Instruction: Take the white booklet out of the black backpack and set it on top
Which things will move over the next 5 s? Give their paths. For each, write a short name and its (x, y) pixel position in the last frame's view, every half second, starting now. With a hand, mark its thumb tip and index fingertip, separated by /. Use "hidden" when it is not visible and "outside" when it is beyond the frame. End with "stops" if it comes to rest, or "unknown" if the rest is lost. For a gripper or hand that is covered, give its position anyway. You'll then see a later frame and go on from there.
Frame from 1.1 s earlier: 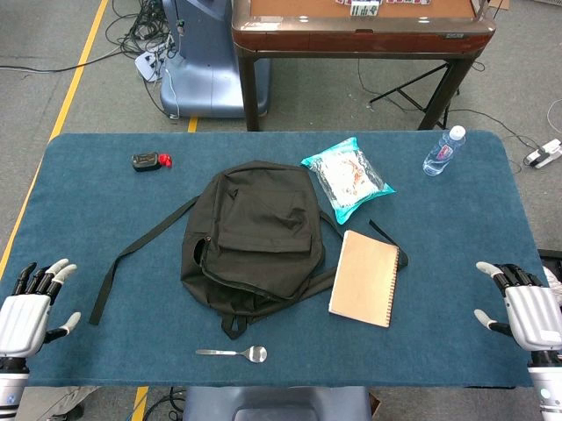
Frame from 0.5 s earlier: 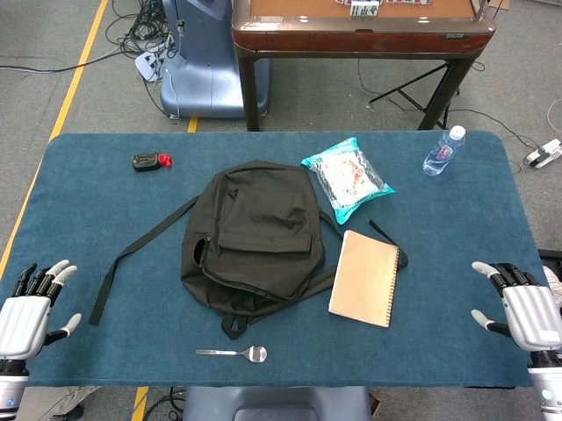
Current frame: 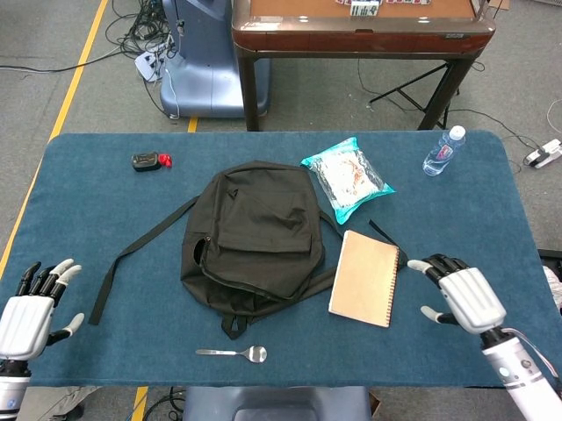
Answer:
left robot hand: (82, 316)/(80, 268) (82, 318)/(79, 268) (84, 315)/(83, 267) (85, 313)/(85, 265) (121, 305)/(129, 259) (189, 296)/(209, 259) (223, 295)/(249, 266) (221, 282)/(247, 254) (219, 280)/(245, 251) (221, 282)/(250, 251) (224, 283)/(254, 252)
right robot hand: (422, 309)/(409, 263) (345, 304)/(317, 267) (297, 297)/(269, 263) (270, 287)/(256, 272) (272, 251)/(261, 226) (279, 215)/(283, 189) (285, 219)/(286, 192) (286, 218)/(288, 192) (273, 209)/(276, 183) (273, 200)/(279, 175) (275, 200)/(282, 175)

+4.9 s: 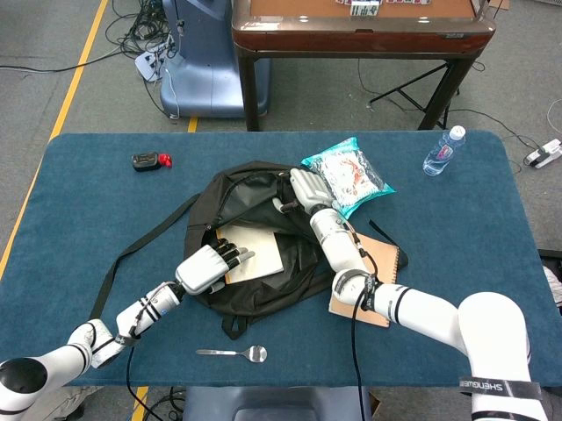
white booklet with yellow spine: (249, 250) (251, 249) (254, 244) (255, 240) (235, 239) (179, 204) (186, 207) (223, 225) (220, 238) stops
left robot hand: (223, 284)/(253, 253) (230, 281)/(261, 246) (234, 270)/(249, 245) (240, 261)/(246, 246) (216, 246)/(219, 235) (160, 222)/(161, 209) (173, 216)/(175, 202) (215, 236)/(221, 221) (205, 264)/(203, 217) (127, 261)/(126, 212) (78, 289)/(69, 241)
right robot hand: (274, 200)/(281, 175) (277, 200)/(284, 175) (279, 198)/(286, 174) (284, 197)/(292, 174) (284, 219)/(290, 194) (286, 276)/(268, 230) (319, 273)/(300, 224) (351, 247)/(338, 196) (379, 242)/(370, 188) (412, 251)/(402, 210) (452, 281)/(450, 240)

